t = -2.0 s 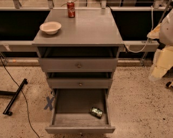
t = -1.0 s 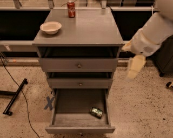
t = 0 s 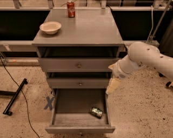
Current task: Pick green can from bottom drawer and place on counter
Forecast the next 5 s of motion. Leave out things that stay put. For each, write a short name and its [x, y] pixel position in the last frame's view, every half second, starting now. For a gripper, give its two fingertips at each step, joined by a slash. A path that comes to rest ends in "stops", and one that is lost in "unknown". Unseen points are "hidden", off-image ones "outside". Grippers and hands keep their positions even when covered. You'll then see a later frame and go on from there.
robot gripper with yellow fingers: [107, 94]/[109, 67] [104, 98]/[104, 74] [95, 107]/[98, 86] [91, 108]/[96, 89] [87, 109]/[94, 92] [88, 112]/[93, 96] [90, 115]/[96, 98] [92, 117]/[97, 101] [92, 118]/[97, 105] [93, 116]/[97, 107] [94, 113]/[98, 105]

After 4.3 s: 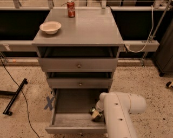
green can: [96, 113] [97, 110] [98, 108] [100, 104] [105, 98] [109, 92] [111, 88] [112, 83] [113, 69] [113, 53] [106, 39]
robot gripper with yellow fingers: [93, 117]/[96, 108] [94, 114]/[97, 105] [95, 111]/[98, 103] [97, 106]/[100, 99] [101, 100]/[105, 92] [106, 94]/[110, 86] [108, 90]/[112, 81] [109, 86]/[113, 77] [111, 74]/[114, 62] [111, 58]/[114, 44] [104, 45]/[107, 30]

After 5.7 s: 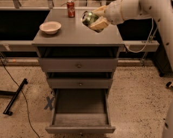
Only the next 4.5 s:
green can: [92, 22] [90, 21] [91, 23] [93, 26] [93, 30] [93, 30] [92, 33] stops
robot gripper with yellow fingers: [89, 27]/[92, 12] [86, 26]/[90, 12] [87, 26]/[91, 15] [88, 30]/[92, 19] [89, 33]/[92, 23] [89, 33]/[92, 23] [87, 37]/[91, 23] [87, 41]/[94, 19] [91, 35]/[99, 9] [94, 29]/[103, 1]

